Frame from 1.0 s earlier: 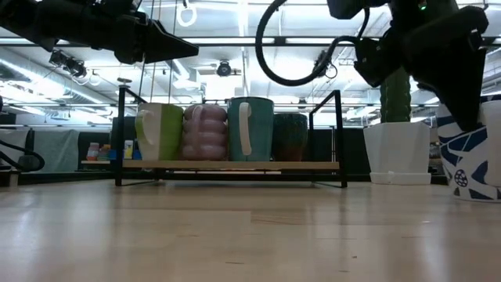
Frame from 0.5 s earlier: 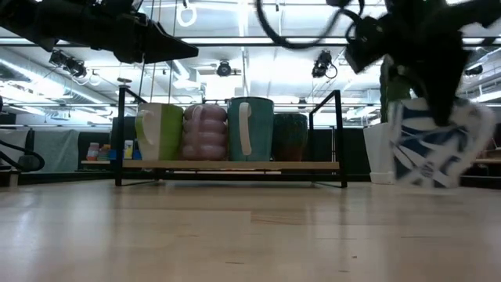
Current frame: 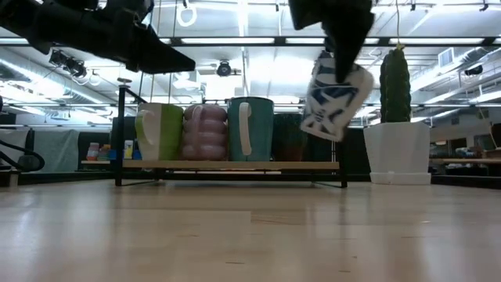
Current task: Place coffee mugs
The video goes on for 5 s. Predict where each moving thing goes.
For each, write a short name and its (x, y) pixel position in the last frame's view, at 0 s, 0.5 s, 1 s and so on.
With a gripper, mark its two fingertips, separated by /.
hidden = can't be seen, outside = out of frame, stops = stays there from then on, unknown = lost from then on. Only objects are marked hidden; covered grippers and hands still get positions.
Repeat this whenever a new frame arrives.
blue and white patterned mug: (335, 98) (309, 103) (307, 114) (305, 125) (303, 134) (301, 134) (301, 134) stops
robot's left gripper: (195, 65)/(194, 63) (194, 70)/(194, 65) (194, 67)/(194, 63) (194, 68)/(194, 64) (194, 70)/(193, 66) (194, 70)/(194, 66) (194, 70)/(194, 65) (192, 69)/(191, 64) (192, 69)/(191, 63) (191, 66)/(190, 60) (155, 24)/(149, 13)
robot's right gripper: (341, 82)/(341, 83) (314, 88)/(314, 90) (312, 98)/(311, 99) (307, 112)/(306, 112) (303, 121)/(303, 122) (301, 114)/(301, 116) (302, 89)/(304, 92) (316, 105)/(320, 103) (319, 118)/(323, 117) (318, 104)/(321, 103) (308, 58)/(309, 64)

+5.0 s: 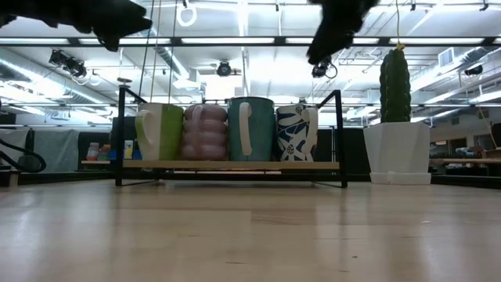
robot's left gripper: (155, 24)/(149, 13) (139, 29)/(131, 18) (139, 46)/(134, 38) (136, 54)/(131, 49) stops
robot's right gripper: (308, 58)/(309, 64) (346, 30)/(342, 43) (373, 53)/(369, 64) (379, 57)/(376, 70) (374, 55)/(372, 68) stops

